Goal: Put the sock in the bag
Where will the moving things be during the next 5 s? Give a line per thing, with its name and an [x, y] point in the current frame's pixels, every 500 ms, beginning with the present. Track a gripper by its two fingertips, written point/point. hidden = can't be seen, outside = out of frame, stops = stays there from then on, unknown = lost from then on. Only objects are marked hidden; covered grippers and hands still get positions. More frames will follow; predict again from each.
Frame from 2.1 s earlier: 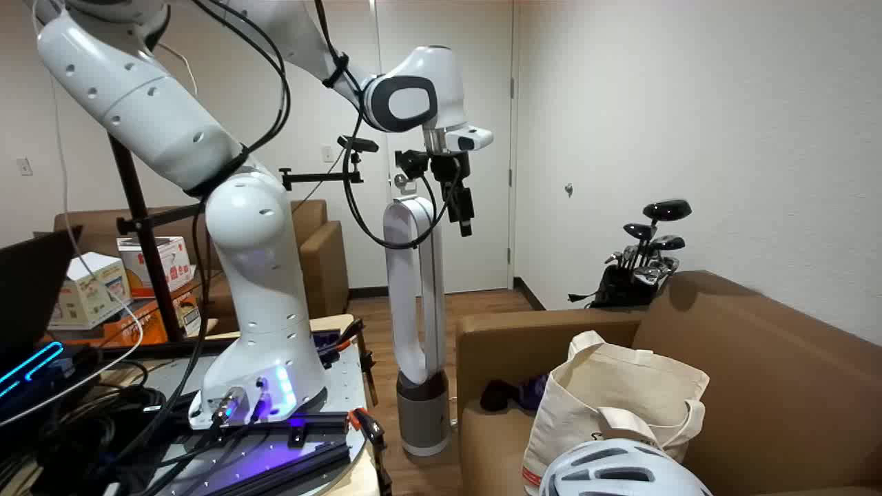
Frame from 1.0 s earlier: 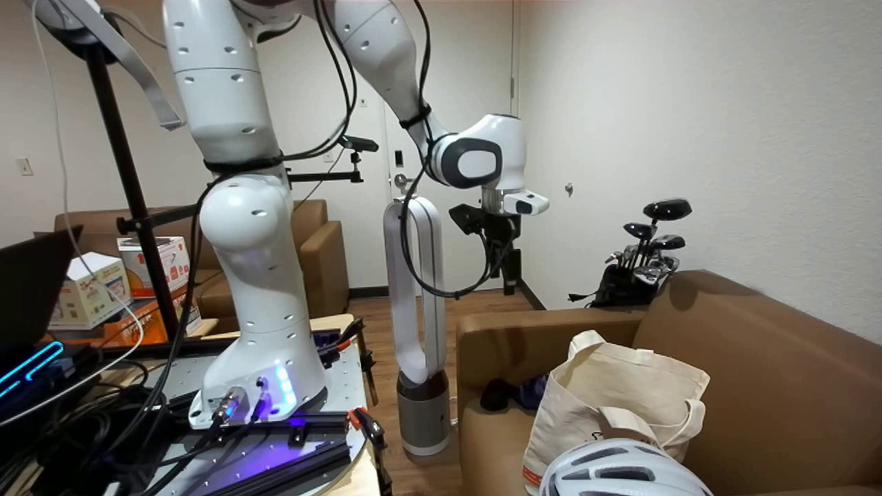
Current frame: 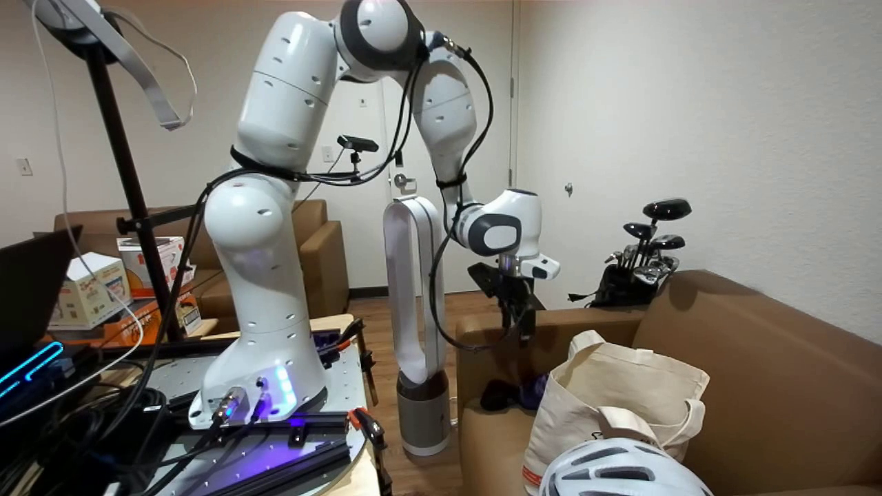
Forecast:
dark purple and black sock: [533, 394] [533, 394] [533, 394] [533, 394] [533, 394] [533, 394] [533, 394] [533, 394] [533, 394] [534, 393] [540, 373]
gripper: [521, 345]/[507, 327] [528, 372]/[511, 355] [534, 396]/[518, 378] [536, 409]/[522, 390] [533, 397]/[521, 378] [549, 381]/[538, 363] [556, 408]/[546, 390] [557, 410]/[549, 394] [557, 407]/[553, 400] [555, 401]/[554, 400] [553, 354]/[552, 354]

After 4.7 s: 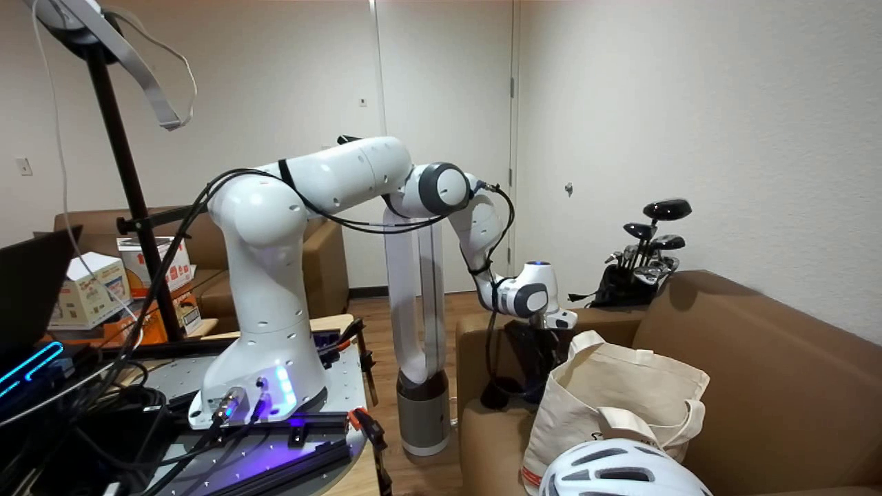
dark purple and black sock: [535, 389] [545, 359] [550, 327] [565, 301] [628, 249] [676, 238] [676, 307] [651, 365] [624, 419] [611, 424] [611, 424]
gripper: [551, 382]/[550, 381] [556, 332]/[555, 331] [554, 298]/[552, 298] [567, 279]/[566, 279] [622, 207]/[621, 207] [668, 201]/[667, 201] [662, 279]/[662, 278] [633, 337]/[633, 336] [617, 368]/[617, 363] [622, 314]/[611, 309] [564, 299]/[547, 295]

